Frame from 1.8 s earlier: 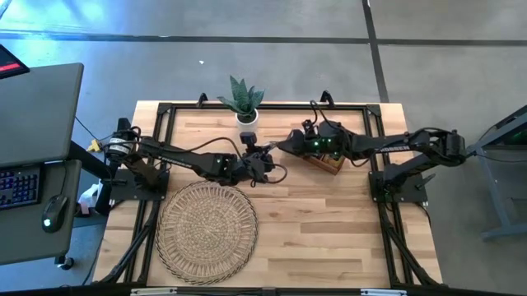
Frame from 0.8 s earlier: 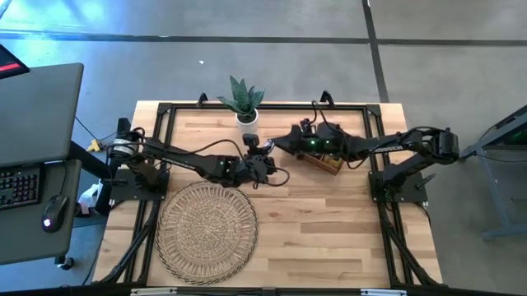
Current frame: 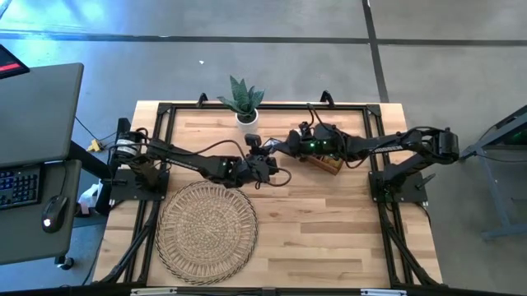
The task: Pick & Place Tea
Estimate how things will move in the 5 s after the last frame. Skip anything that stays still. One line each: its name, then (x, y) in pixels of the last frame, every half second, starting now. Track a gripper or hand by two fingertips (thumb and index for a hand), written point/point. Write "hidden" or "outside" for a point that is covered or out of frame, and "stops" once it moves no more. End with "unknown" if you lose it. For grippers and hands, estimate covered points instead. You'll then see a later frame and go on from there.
dark tea packet: (272, 146) (273, 146) (282, 146) (298, 147) (315, 147) stops
robot's left gripper: (271, 146)/(271, 146) (273, 147)/(273, 149) (262, 152)/(265, 164) (255, 153)/(259, 166) (254, 153)/(259, 166) (253, 153)/(258, 166) (253, 153)/(258, 166) (253, 153)/(258, 166) (233, 140)/(240, 153) (195, 129)/(203, 140) (194, 139)/(198, 152)
robot's right gripper: (273, 147)/(274, 148) (274, 149)/(274, 149) (285, 149)/(285, 149) (318, 146)/(318, 146) (323, 150)/(323, 150) (323, 148)/(323, 148) (320, 147)/(321, 143) (319, 138)/(321, 132) (314, 135)/(316, 128) (332, 153)/(331, 145) (338, 163)/(338, 155)

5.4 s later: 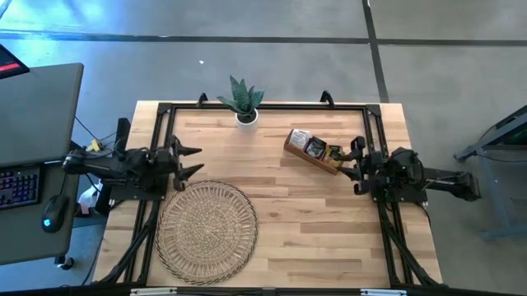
gloved hand: outside outside outside outside outside outside outside outside outside (26, 214)/(40, 201) (37, 212)/(52, 198)
robot's left gripper: (202, 150)/(204, 164) (209, 164)/(209, 179) stops

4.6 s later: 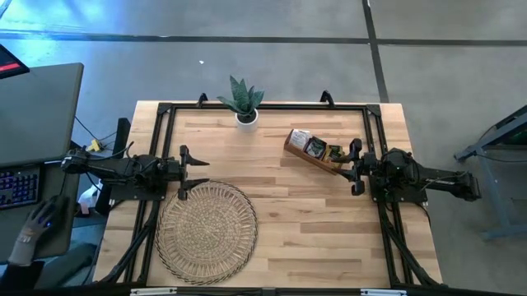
gloved hand: (30, 213)/(44, 200) (39, 211)/(54, 197) (40, 211)/(54, 200) (33, 216)/(46, 205) (27, 221)/(39, 210) (21, 226)/(32, 215) (14, 226)/(25, 215) (7, 225)/(17, 215) (0, 224)/(10, 215) (30, 212)/(45, 200) (38, 212)/(52, 200)

